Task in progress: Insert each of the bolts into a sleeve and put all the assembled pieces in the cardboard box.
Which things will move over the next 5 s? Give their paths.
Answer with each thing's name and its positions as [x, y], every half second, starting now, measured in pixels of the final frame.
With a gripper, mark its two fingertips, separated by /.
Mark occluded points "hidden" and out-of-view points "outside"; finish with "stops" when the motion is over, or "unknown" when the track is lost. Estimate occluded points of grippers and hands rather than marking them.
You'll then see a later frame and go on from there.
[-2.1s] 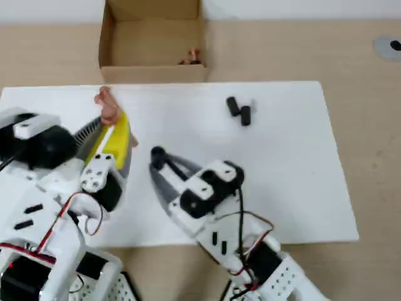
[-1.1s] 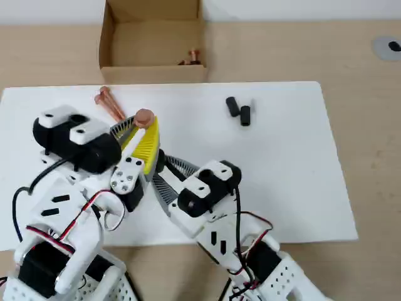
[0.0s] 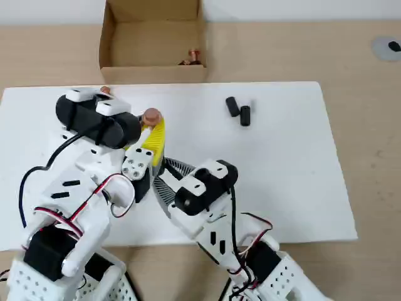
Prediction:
copper bolt: [154, 133] [149, 137] [153, 142] [155, 143] [154, 142] [153, 142] [156, 140] [158, 138] [154, 135] stops
left gripper: [150, 116]/[163, 118] [143, 121]/[156, 123] [149, 127]/[163, 130] [151, 128]/[165, 131] [149, 127]/[163, 130] [148, 126]/[161, 129] [152, 125]/[165, 128] [155, 123]/[167, 126] [150, 117]/[162, 119] [151, 120]/[164, 122] [149, 122]/[162, 124]

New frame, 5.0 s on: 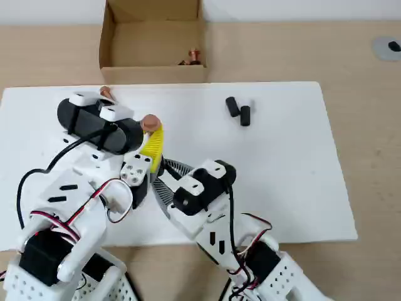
copper bolt: [154, 138] [154, 139] [153, 139] [152, 141] [152, 142] [152, 142] [153, 142] [154, 142] hidden [167, 157] [169, 117]
black sleeve: [159, 164] [159, 164] [159, 164] [159, 164] [159, 164] [159, 164] [159, 164] [159, 164] hidden [167, 158] [180, 147]
left gripper: [149, 122]/[162, 124] [148, 123]/[161, 125] [147, 124]/[160, 126] [146, 126]/[159, 128] [145, 127]/[159, 129] [145, 127]/[159, 129] [147, 128]/[160, 130] [148, 126]/[165, 129] [134, 119]/[158, 122] [91, 116]/[116, 111] [57, 132]/[79, 121]
right gripper: [151, 169]/[164, 159] [151, 169]/[164, 159] [151, 169]/[164, 159] [151, 169]/[164, 159] [151, 169]/[164, 159] [151, 169]/[164, 159] [151, 169]/[165, 158] [152, 169]/[165, 158] [151, 169]/[165, 158] [159, 162]/[173, 152] [161, 122]/[175, 114]

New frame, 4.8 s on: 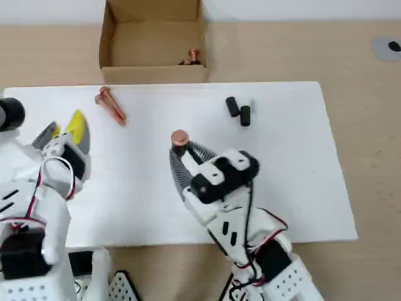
copper bolt: [180, 145] [152, 75] hidden hidden hidden hidden [180, 58] [180, 57] hidden [180, 57] [180, 57]
black sleeve: [180, 147] hidden hidden hidden hidden hidden [180, 57] stops
copper bolt: [110, 110] [110, 110] [110, 110] [110, 110] [110, 110] [110, 110] [110, 110] [110, 110] [110, 110] [112, 110] [120, 106]
copper bolt: [114, 103] [114, 103] [114, 103] [114, 103] [114, 103] [114, 103] [114, 103] [114, 103] [114, 103] [116, 102] [125, 98]
left gripper: [55, 122]/[78, 110] [60, 148]/[81, 137] [65, 158]/[87, 152] [65, 159]/[88, 152] [65, 159]/[88, 152] [64, 156]/[87, 150] [64, 153]/[85, 145] [62, 119]/[80, 107] [83, 121]/[96, 107] [93, 116]/[106, 102] [96, 108]/[110, 94]
right gripper: [171, 150]/[186, 141] [145, 80]/[159, 73] [155, 53]/[168, 48] [173, 53]/[185, 49] [179, 57]/[193, 53] [188, 56]/[204, 51] [196, 55]/[215, 50] [215, 83]/[235, 77] [209, 121]/[229, 115] [211, 131]/[231, 125] [210, 134]/[230, 128]

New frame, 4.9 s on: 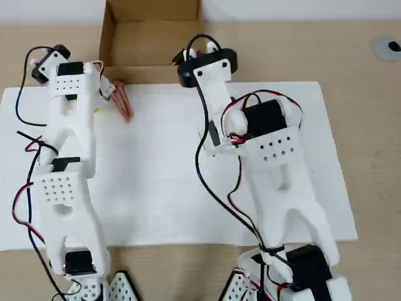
copper bolt: [120, 107] [120, 106] [118, 108] [111, 103] [99, 90] [86, 77] [88, 94] [91, 111] [92, 116] stops
left gripper: [96, 111]/[110, 97] [96, 95]/[110, 83] [103, 104]/[114, 94] [103, 103]/[112, 95] [91, 88]/[101, 81] [79, 73]/[89, 68] [83, 89]/[94, 85] [87, 105]/[100, 103] [89, 110]/[101, 108] stops
right gripper: [211, 134]/[231, 127] [210, 135]/[230, 129] [210, 135]/[230, 129] [211, 134]/[231, 128] [214, 130]/[234, 125] [217, 127]/[237, 122] [226, 122]/[247, 118] [236, 116]/[257, 115] stops

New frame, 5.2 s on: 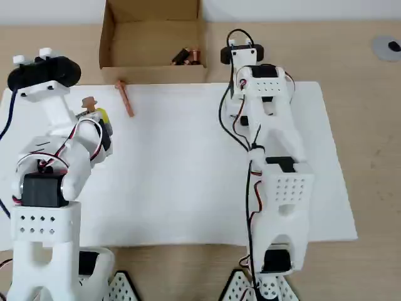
copper bolt: [92, 117] [93, 120] [93, 121] [90, 122] [71, 133] [55, 138] [51, 124] [87, 106] [135, 120] [144, 131] [145, 132]
black sleeve: [244, 116] [245, 116] hidden hidden hidden [190, 152] [163, 152] [155, 154] [154, 157] stops
left gripper: [89, 111]/[101, 108] [90, 115]/[103, 112] [90, 116]/[103, 114] [83, 115]/[96, 113] [55, 125]/[72, 120] [32, 130]/[52, 123] [28, 117]/[48, 108] [68, 95]/[87, 89] [120, 105]/[137, 102] [132, 116]/[148, 115] [134, 117]/[150, 116]
right gripper: [236, 114]/[254, 113] [238, 114]/[252, 114] [237, 100]/[250, 99] [215, 100]/[229, 95] [203, 138]/[218, 127] [184, 162]/[198, 149] [156, 159]/[170, 146] [148, 159]/[161, 145] [147, 163]/[160, 148] stops

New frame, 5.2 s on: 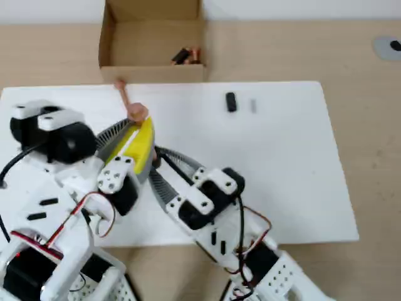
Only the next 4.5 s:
copper bolt: [146, 133] [149, 133] [150, 132] [150, 132] [147, 135] [143, 140] [140, 138] [138, 133] [136, 128] [137, 127]
left gripper: [135, 117]/[150, 117] [141, 117]/[155, 117] [143, 115]/[157, 116] [143, 115]/[157, 115] [139, 119]/[153, 120] [134, 123]/[149, 125] [130, 123]/[145, 124] [127, 119]/[142, 120] [124, 116]/[141, 116] [123, 115]/[142, 114]

